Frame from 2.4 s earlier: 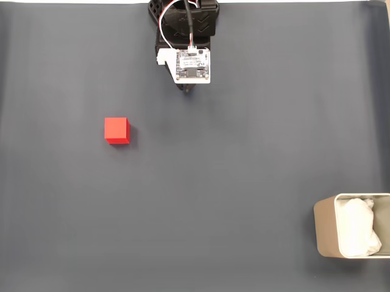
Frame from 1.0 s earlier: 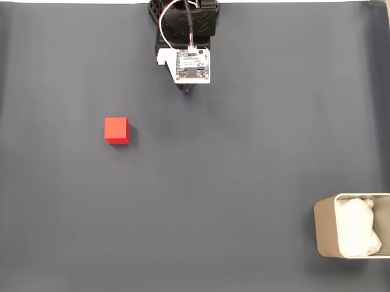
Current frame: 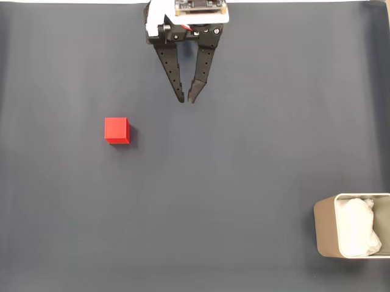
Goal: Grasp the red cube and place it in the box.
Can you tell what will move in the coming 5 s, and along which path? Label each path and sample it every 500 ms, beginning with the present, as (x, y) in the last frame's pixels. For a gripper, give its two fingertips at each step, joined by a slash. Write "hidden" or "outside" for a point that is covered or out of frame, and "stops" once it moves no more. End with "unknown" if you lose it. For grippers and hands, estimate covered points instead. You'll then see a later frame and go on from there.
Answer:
black robot gripper: (182, 102)/(191, 102) (141, 96)/(149, 99) (105, 91)/(112, 97) (85, 99)/(105, 113) (85, 112)/(120, 131) (95, 111)/(136, 133) (99, 116)/(143, 137) (99, 123)/(144, 143) (103, 126)/(150, 144) (106, 130)/(155, 145) (110, 130)/(160, 145)

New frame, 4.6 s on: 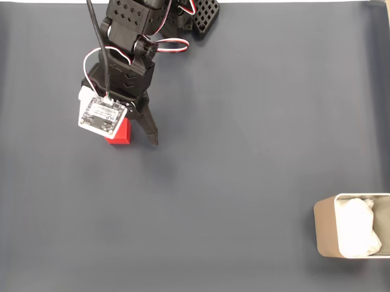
red cube: (118, 130) (121, 131) (124, 131) (123, 131) (124, 134) (161, 150) (207, 169) (273, 177) (327, 189) (357, 198) (373, 208)
black robot gripper: (107, 130)/(156, 145) (111, 130)/(161, 145) (113, 130)/(154, 143) (113, 130)/(140, 141) (113, 133)/(138, 144) (148, 150)/(176, 157) (191, 171)/(224, 171) (257, 184)/(289, 171) (309, 199)/(340, 178) (340, 209)/(369, 183) (357, 220)/(385, 193)

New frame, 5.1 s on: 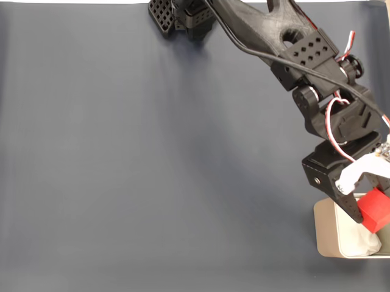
red cube: (376, 210) (377, 218) (373, 221) (373, 221) (367, 222) (355, 225) (350, 226) stops
black robot gripper: (360, 222)/(388, 196) (361, 229)/(388, 204) (358, 232)/(385, 208) (357, 232)/(385, 208) (357, 233)/(386, 207) (358, 236)/(389, 205) (357, 238)/(389, 205) (358, 239)/(389, 209) (299, 246)/(316, 233) (216, 196)/(223, 195) (186, 144)/(193, 145)

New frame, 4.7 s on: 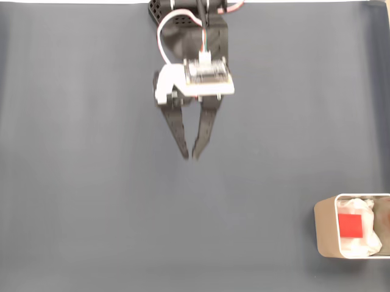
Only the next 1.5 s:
black robot gripper: (187, 159)/(194, 159) (185, 134)/(192, 135) (183, 109)/(189, 111) (182, 89)/(187, 92)

